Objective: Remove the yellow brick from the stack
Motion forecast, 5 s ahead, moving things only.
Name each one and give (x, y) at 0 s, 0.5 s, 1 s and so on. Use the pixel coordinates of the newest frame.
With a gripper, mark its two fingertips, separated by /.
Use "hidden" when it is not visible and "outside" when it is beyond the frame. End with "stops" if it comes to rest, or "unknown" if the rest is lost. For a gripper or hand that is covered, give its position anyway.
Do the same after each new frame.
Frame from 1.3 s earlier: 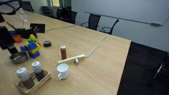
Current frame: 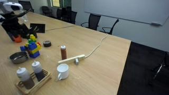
yellow toy brick: (32, 38) (32, 38) (32, 38) (32, 38) (32, 38) (32, 38) (32, 38) (34, 38) (35, 35) (36, 33) (37, 37)
black robot gripper: (33, 36)/(25, 39) (33, 35)/(26, 37) (33, 31)/(28, 35) (34, 29)/(30, 33) (36, 31)/(32, 36) (38, 32)/(34, 38) (37, 35)/(34, 39) (37, 36)/(34, 39) (38, 34)/(35, 37) (39, 32)/(36, 34) (39, 36)/(37, 38)

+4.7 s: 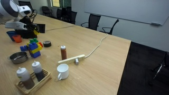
yellow toy brick: (36, 32) (37, 40) (32, 49) (27, 56) (27, 57) (28, 62) (28, 66) stops
black robot gripper: (39, 31)/(37, 33) (40, 39)/(37, 41) (35, 48)/(32, 50) (31, 54)/(28, 57) (31, 56)/(28, 58) (31, 61)/(27, 63) (31, 65)/(27, 67) (33, 63)/(25, 68) (36, 61)/(23, 68) stops

